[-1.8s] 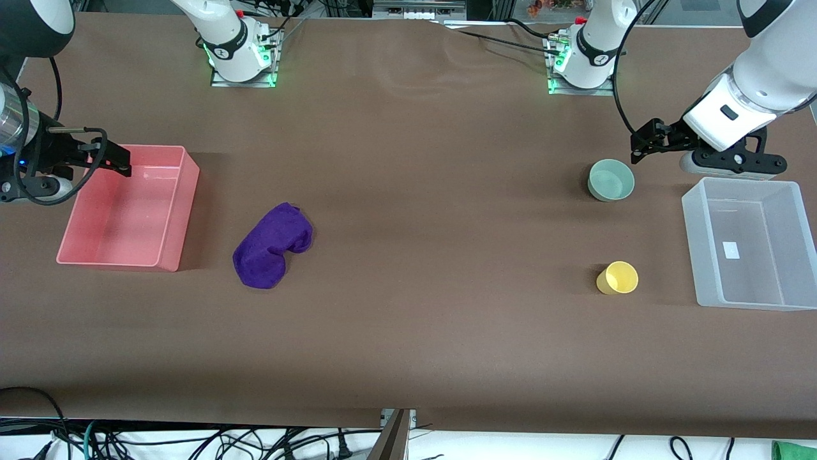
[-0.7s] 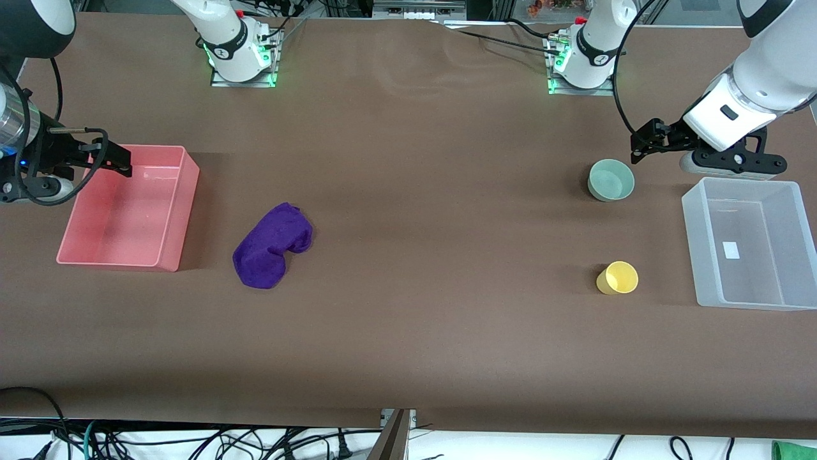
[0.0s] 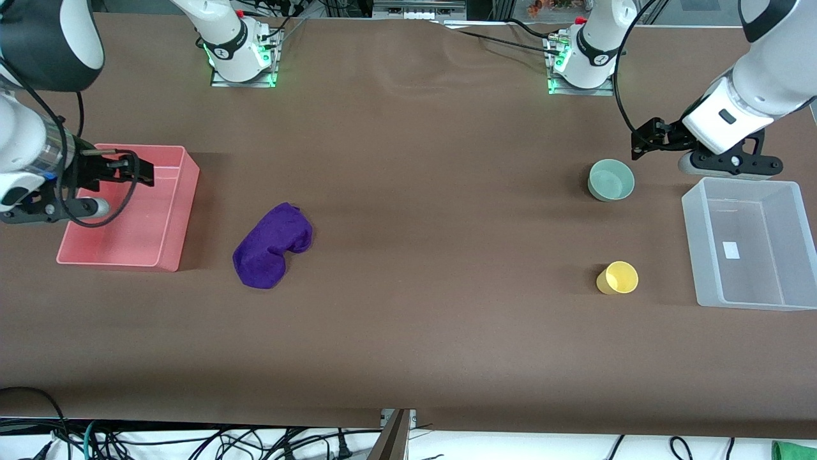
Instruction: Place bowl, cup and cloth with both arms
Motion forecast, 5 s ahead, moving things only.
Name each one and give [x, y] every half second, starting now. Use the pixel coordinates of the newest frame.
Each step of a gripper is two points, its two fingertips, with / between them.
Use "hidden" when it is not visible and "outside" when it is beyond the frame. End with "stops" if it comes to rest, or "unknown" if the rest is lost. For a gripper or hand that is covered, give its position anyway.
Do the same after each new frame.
purple cloth: [272, 245] [272, 245] [272, 245] [272, 245] [272, 246] [264, 245] [218, 223] [172, 200] [145, 189] [148, 196] [148, 197]
green bowl: [610, 180] [610, 180] [610, 180] [610, 180] [610, 181] [617, 186] [674, 202] [730, 219] [758, 231] [742, 237] hidden
robot's left gripper: [635, 155]/[682, 160] [647, 162]/[689, 175] [627, 180]/[657, 203] [605, 174]/[628, 199] [611, 190]/[622, 208] [618, 204]/[619, 205] [675, 203]/[675, 204] [787, 237]/[788, 238] [763, 251]/[764, 253] [762, 260]/[775, 278] [725, 260]/[758, 288]
robot's right gripper: [100, 186]/[150, 181] [146, 199]/[191, 195] [218, 235]/[256, 232] [251, 250]/[285, 247] [270, 249]/[282, 247] [252, 241]/[253, 241] [136, 198]/[137, 198] [114, 187]/[115, 187] [128, 189]/[136, 188] [88, 192]/[125, 185] [112, 183]/[158, 181]

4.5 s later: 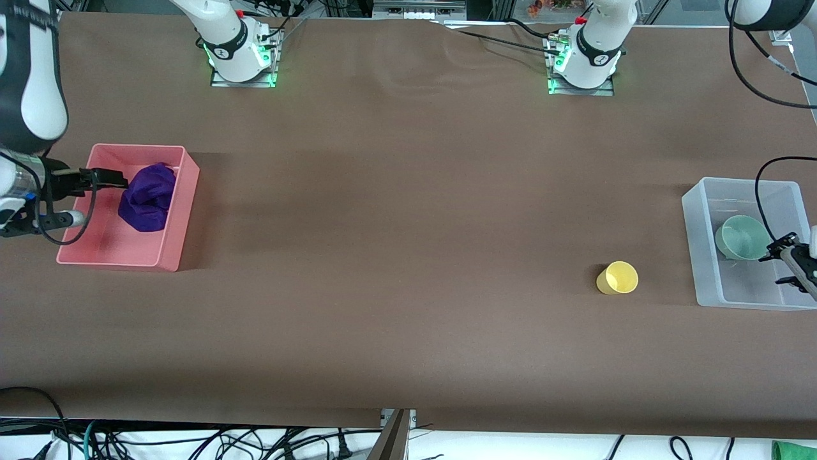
yellow cup: [618, 277] [618, 277] [618, 277] [624, 277] [641, 275] [674, 269] [741, 256] [768, 244] [749, 238] [748, 238] hidden
robot's left gripper: [762, 260]/[777, 279] [719, 261]/[752, 288] [630, 278]/[664, 295] [618, 277]/[642, 289] [629, 284]/[631, 285] [714, 267]/[716, 268] [812, 249]/[814, 250] [783, 256]/[784, 257] [760, 245]/[770, 252] [754, 238]/[790, 263] [689, 217]/[732, 243]
robot's right gripper: [86, 191]/[125, 184] [111, 182]/[157, 180] [67, 158]/[120, 157] [68, 157]/[120, 156] [67, 158]/[120, 157] [68, 159]/[121, 158] stops

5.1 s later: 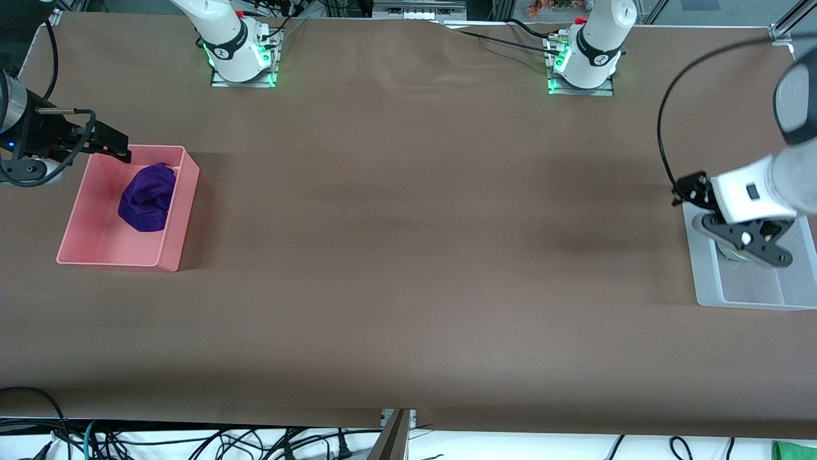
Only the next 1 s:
robot's left gripper: [677, 201]/[722, 226] [644, 141]/[697, 149] [667, 162]/[719, 166]

